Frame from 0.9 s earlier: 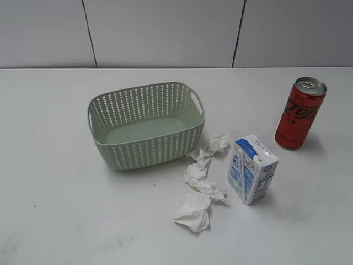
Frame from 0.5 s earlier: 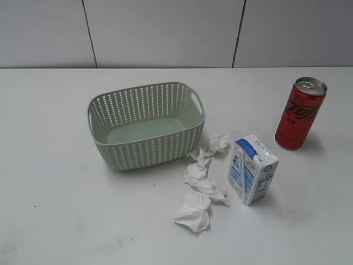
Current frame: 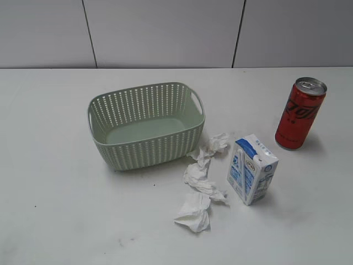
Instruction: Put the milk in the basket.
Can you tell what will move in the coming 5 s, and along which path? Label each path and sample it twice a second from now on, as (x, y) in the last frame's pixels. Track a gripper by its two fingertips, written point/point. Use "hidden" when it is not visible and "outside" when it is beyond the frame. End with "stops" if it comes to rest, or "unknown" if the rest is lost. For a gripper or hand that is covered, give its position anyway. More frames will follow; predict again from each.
blue and white milk carton: (252, 170) (252, 170) (252, 170) (252, 170) (252, 170) (258, 176) (259, 109) (177, 52) (151, 106) (147, 117) (147, 119)
robot's right gripper: outside outside (320, 137)/(348, 125) (252, 155)/(276, 141) (244, 170)/(267, 157) (248, 167)/(261, 160) (251, 105)/(264, 98) (162, 46)/(177, 36) (139, 105)/(151, 96) (140, 121)/(155, 107) (163, 66)/(189, 55)

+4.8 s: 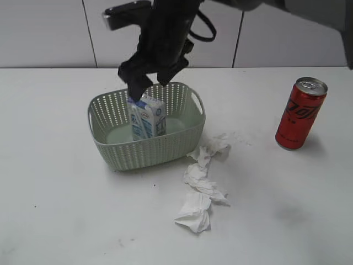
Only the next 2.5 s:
robot's right gripper: (139, 98)/(163, 83) (228, 48)/(255, 42) (327, 39)/outside outside outside outside

